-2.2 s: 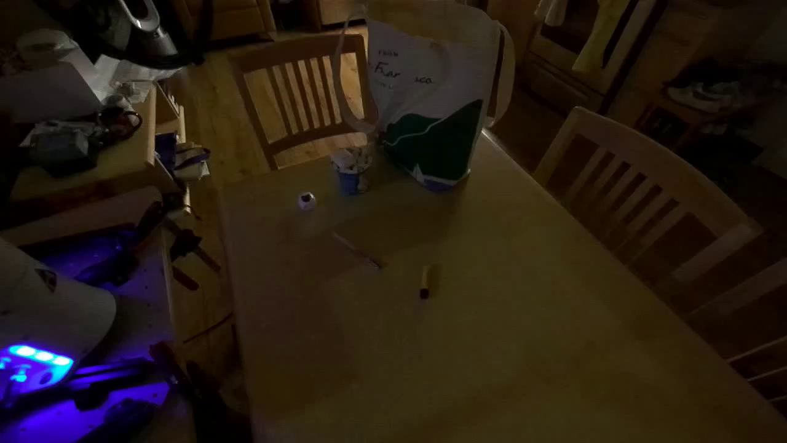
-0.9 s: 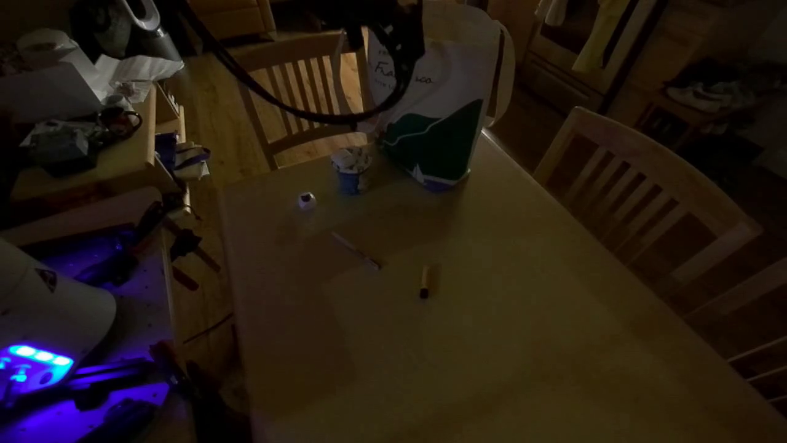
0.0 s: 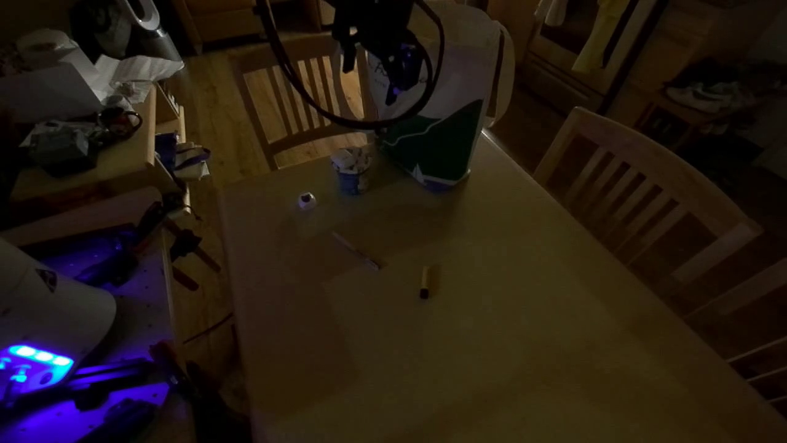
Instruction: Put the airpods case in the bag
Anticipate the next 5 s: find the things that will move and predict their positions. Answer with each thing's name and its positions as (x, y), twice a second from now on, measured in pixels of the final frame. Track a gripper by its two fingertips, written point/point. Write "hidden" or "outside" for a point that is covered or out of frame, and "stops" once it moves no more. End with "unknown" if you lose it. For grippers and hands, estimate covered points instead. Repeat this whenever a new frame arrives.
gripper: (389, 102)/(350, 73) (380, 116)/(348, 86) (364, 143)/(339, 115) (369, 147)/(346, 121) (366, 148)/(345, 123) (366, 154)/(344, 131) (351, 159)/(329, 137) (356, 169)/(335, 149) (364, 164)/(343, 143) (342, 164)/(326, 140) (329, 171)/(318, 151)

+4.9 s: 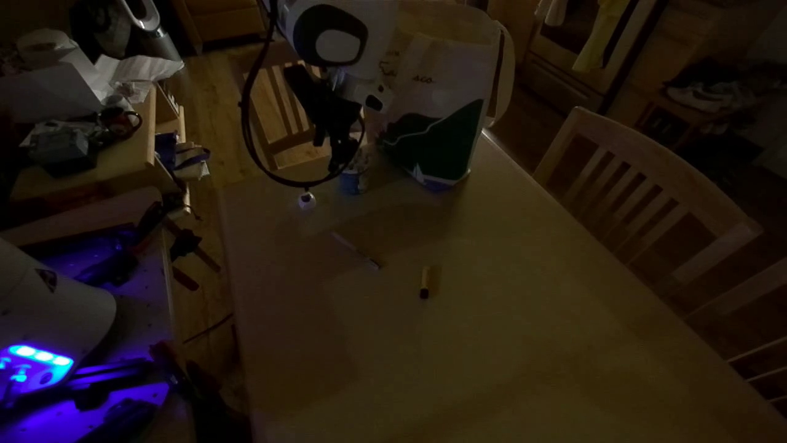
small airpods case: (353, 156) (353, 156) hidden hidden (353, 156) (354, 156) (359, 149) (372, 96) (382, 68) hidden hidden
gripper: (332, 170)/(318, 147) (326, 174)/(316, 157) (330, 178)/(315, 153) (347, 174)/(327, 153) (358, 167)/(338, 149) (356, 165)/(344, 153) (365, 159)/(353, 148) (385, 106)/(369, 104) (386, 86)/(369, 85) (418, 33)/(397, 44) outside/(425, 1)

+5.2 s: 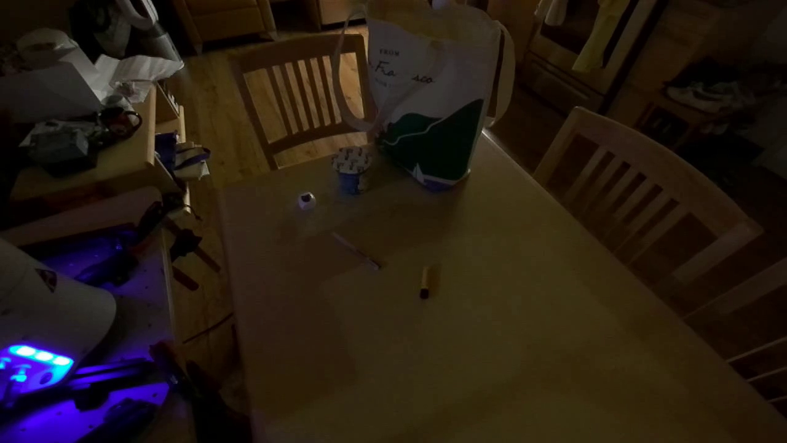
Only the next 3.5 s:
gripper: outside/(439, 2) (473, 19)/(447, 32) (453, 68)/(428, 72) (451, 102)/(428, 105) (454, 107)/(432, 111) (465, 97)/(430, 104) (474, 75)/(435, 83) (475, 25)/(431, 34)

